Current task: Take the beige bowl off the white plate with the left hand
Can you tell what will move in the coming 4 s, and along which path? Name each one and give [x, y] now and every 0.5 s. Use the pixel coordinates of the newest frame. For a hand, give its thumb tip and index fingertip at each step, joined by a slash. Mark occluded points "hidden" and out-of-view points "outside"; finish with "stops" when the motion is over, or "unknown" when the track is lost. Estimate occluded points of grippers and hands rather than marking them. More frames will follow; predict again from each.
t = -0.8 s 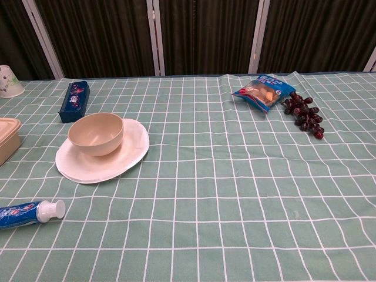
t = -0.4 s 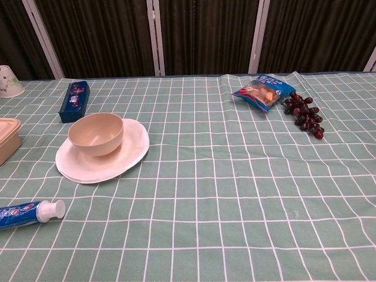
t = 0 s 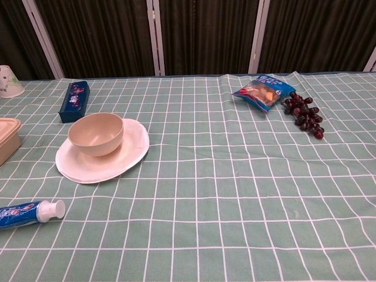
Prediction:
beige bowl: [96, 135] [96, 135] [96, 135] [96, 133] [101, 127] [123, 157] [133, 193] [131, 198] [131, 198]
left robot hand: outside [41, 140]/[49, 115] [60, 144]/[66, 125] [78, 148]/[80, 138] [86, 148]/[85, 142] [96, 181]/[97, 176] [101, 214]/[103, 209] [92, 219]/[137, 166] outside

